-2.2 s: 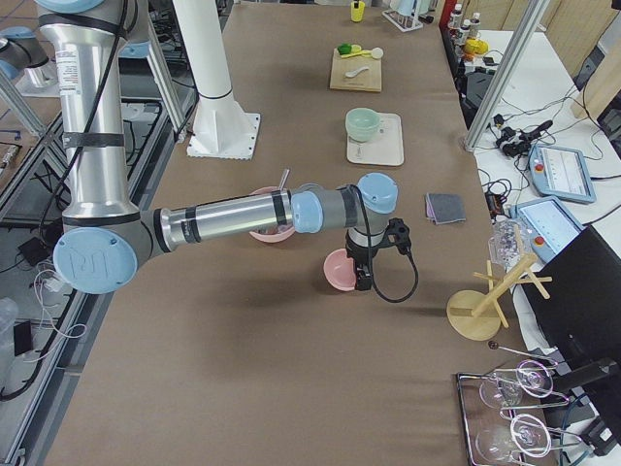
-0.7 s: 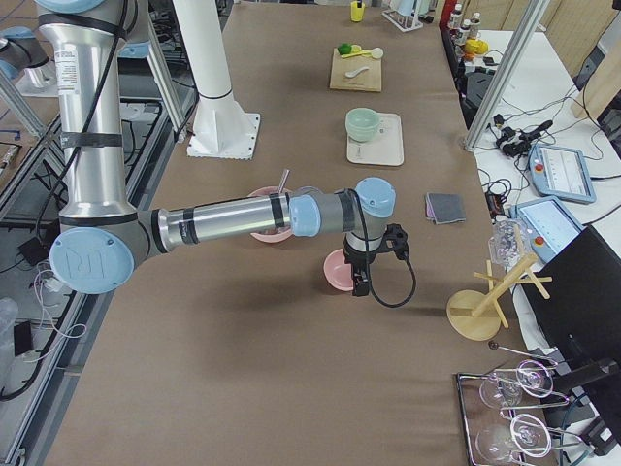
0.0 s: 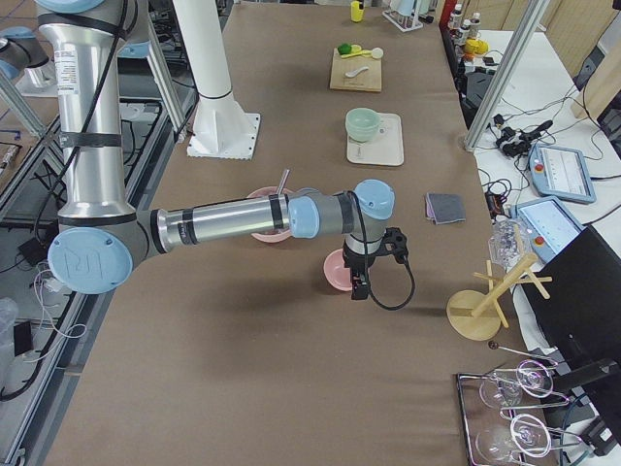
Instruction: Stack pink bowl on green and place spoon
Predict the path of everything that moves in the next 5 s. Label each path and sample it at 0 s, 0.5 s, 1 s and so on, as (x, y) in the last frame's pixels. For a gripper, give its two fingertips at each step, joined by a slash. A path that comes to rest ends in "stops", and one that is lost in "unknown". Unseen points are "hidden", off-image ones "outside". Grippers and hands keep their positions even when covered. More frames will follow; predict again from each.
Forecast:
small pink bowl: (343, 270) (343, 270) (343, 270) (343, 270) (343, 270) (343, 266) (343, 262) (351, 213) (360, 159) (369, 106) (367, 106)
robot's left gripper: (364, 1)/(359, 9) (363, 2)/(359, 10) (362, 4)/(358, 12) (363, 4)/(358, 14) (363, 5)/(358, 15) (363, 5)/(359, 15) (363, 6)/(360, 16) (365, 25)/(364, 34) (361, 48)/(363, 57) (359, 53)/(361, 62) (353, 59)/(358, 69)
robot's right gripper: (348, 269)/(355, 298) (348, 268)/(355, 297) (346, 261)/(353, 290) (350, 279)/(358, 308) (349, 279)/(354, 306) (345, 283)/(348, 300) (346, 283)/(346, 284) (368, 203)/(368, 204) (366, 126)/(366, 127) (362, 110)/(362, 111) (363, 113)/(363, 114)

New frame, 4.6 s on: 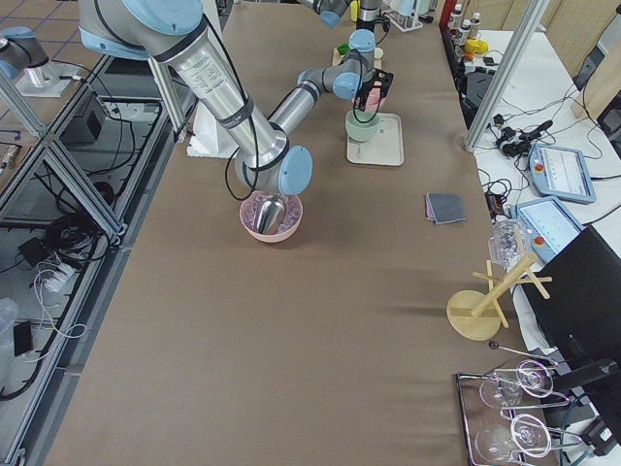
small pink bowl: (370, 99) (367, 107) (365, 113) stops
white spoon: hidden hidden hidden hidden hidden hidden hidden (363, 97) hidden hidden (361, 124)
robot's left gripper: (358, 54)/(361, 63) (353, 60)/(358, 70) (354, 64)/(359, 73) (357, 70)/(358, 72) (367, 74)/(368, 74) (379, 78)/(380, 78) (376, 93)/(377, 93) (373, 98)/(374, 99) (373, 96)/(377, 99) (373, 73)/(379, 76) (367, 36)/(366, 42)
robot's right gripper: (362, 110)/(362, 111) (363, 112)/(363, 114) (370, 101)/(363, 115) (376, 95)/(367, 115) (377, 106)/(368, 127) (378, 137)/(371, 159) (376, 156)/(370, 179) (375, 161)/(369, 184) (375, 162)/(369, 185) (378, 169)/(373, 192) (379, 214)/(380, 240)

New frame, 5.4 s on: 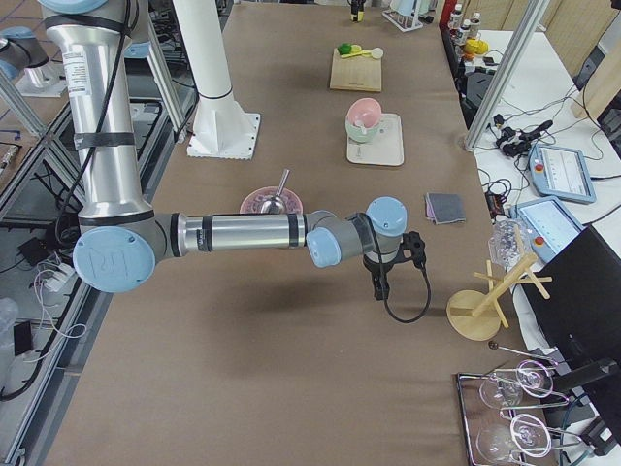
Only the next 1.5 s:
robot's right gripper: (373, 262)/(379, 292) (367, 285)/(375, 315) stops

